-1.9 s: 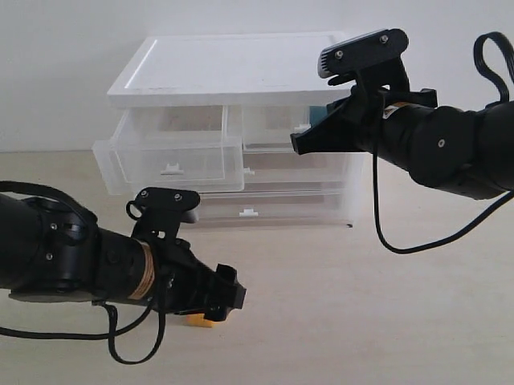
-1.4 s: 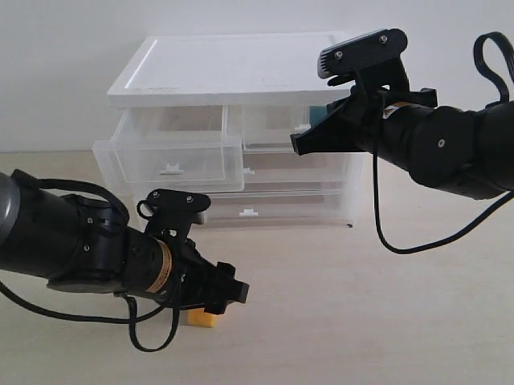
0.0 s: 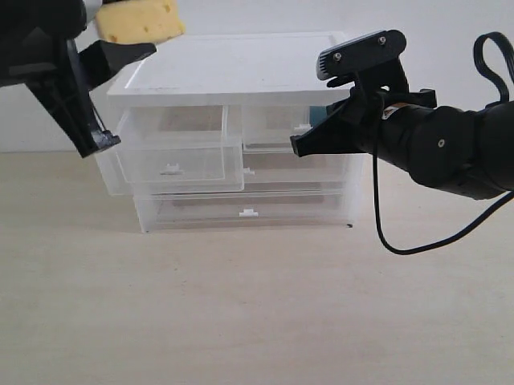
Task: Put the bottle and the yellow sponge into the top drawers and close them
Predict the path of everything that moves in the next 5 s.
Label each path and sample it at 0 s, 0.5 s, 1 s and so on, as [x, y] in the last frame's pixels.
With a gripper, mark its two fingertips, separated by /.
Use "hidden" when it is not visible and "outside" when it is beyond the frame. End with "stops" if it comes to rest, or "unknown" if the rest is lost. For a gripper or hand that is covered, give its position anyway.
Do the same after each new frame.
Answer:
yellow sponge wedge: [139, 22] [157, 62] [170, 97] [163, 115] [166, 146] [168, 157] [168, 158] [169, 152] [172, 138] [176, 128] [177, 126]
small clear plastic drawer: [173, 151] [173, 151] [173, 151] [173, 151] [173, 151] [173, 151] [173, 151] [175, 145] [180, 134] [184, 127] [185, 125]
robot's left gripper: [129, 3]/[150, 47] [151, 69]/[164, 95] [171, 84]/[180, 108] [157, 102]/[167, 126] [159, 108]/[169, 134] [154, 77]/[173, 115] [164, 115]/[165, 117] [181, 192]/[182, 194] [166, 138]/[168, 139] [173, 98]/[192, 117] [131, 82]/[135, 85]
robot's right gripper: [329, 112]/[329, 112] [329, 111]/[330, 111] [329, 110]/[330, 110] [329, 110]/[330, 110] [329, 110]/[330, 110] [330, 110]/[330, 110] [330, 109]/[330, 109] [330, 109]/[330, 109] [329, 111]/[330, 111] [328, 115]/[328, 115] [363, 108]/[363, 108]

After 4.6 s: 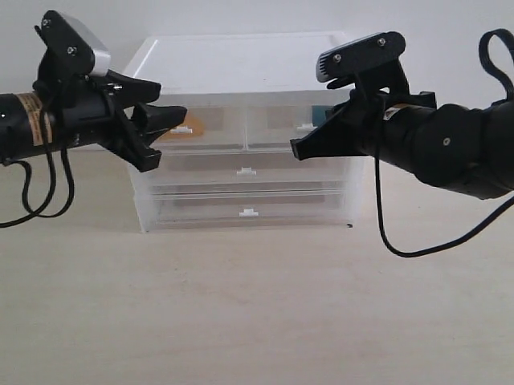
robot's left gripper: [162, 89]/[187, 112] [106, 65]/[109, 67] outside outside outside outside outside outside outside outside outside
robot's right gripper: [328, 115]/[328, 115] [378, 91]/[378, 91] outside outside outside stops

